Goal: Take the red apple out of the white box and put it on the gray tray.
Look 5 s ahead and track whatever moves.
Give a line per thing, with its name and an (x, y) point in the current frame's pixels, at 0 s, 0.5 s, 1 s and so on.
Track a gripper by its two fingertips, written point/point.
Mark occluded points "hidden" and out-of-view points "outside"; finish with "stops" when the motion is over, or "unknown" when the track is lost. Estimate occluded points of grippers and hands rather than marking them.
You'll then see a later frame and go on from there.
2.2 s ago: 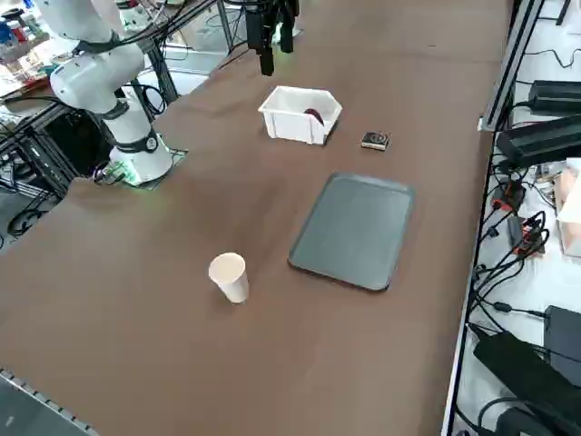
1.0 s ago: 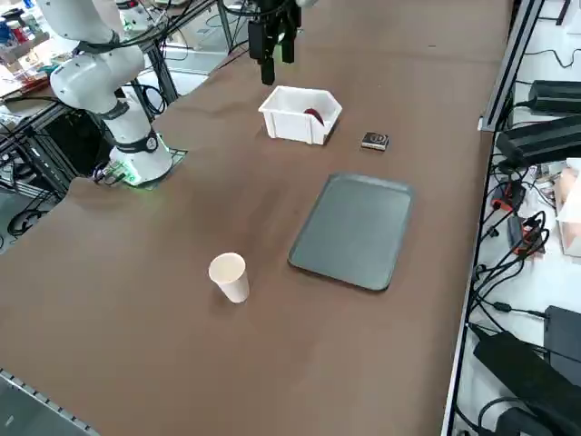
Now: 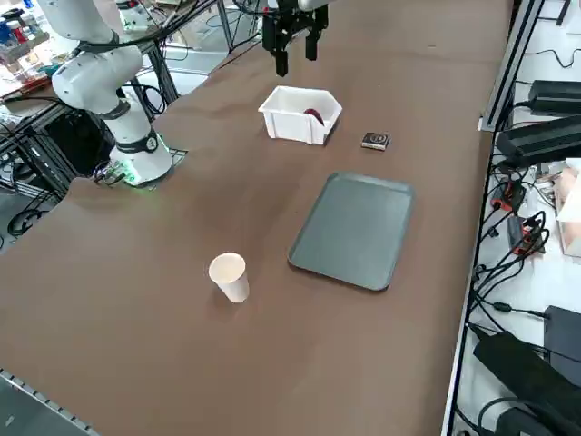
gripper: (281, 77)/(310, 62) (296, 75)/(329, 65) (303, 82)/(336, 74) (301, 82)/(333, 81) (308, 88)/(337, 88) (306, 98)/(334, 99) (300, 110)/(327, 111) (299, 111)/(325, 112) (299, 114)/(325, 115) (299, 117)/(324, 117) (299, 119)/(325, 119)

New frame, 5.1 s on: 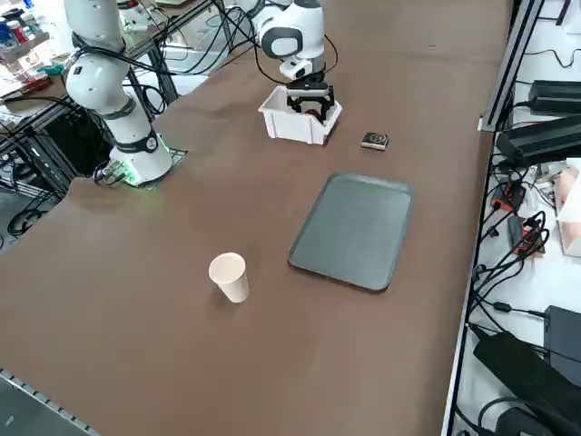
red apple: (311, 122) (311, 122) (312, 122) (313, 121) (315, 121) (316, 118) (318, 113) (322, 118) (331, 152) (339, 182) (340, 196)
gripper: (299, 119)/(325, 119) (300, 119)/(325, 120) (299, 120)/(325, 120) (301, 120)/(324, 120) (302, 119)/(325, 119) (304, 108)/(327, 108) (301, 89)/(325, 87) (306, 119)/(332, 115) (314, 155)/(338, 143) (325, 195)/(340, 177) (328, 219)/(341, 200)

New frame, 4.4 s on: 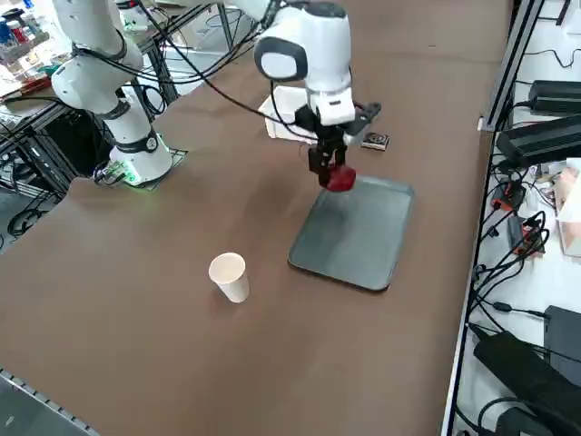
red apple: (339, 178) (339, 192) (340, 206) (340, 214) stops
gripper: (324, 184)/(340, 167) (327, 217)/(340, 199) (329, 219)/(342, 201) (327, 222)/(341, 202) (326, 222)/(342, 200) (332, 211)/(348, 188) (330, 141)/(351, 119) (288, 63)/(314, 44) (278, 57)/(302, 39) (280, 66)/(304, 47) (280, 66)/(304, 47)

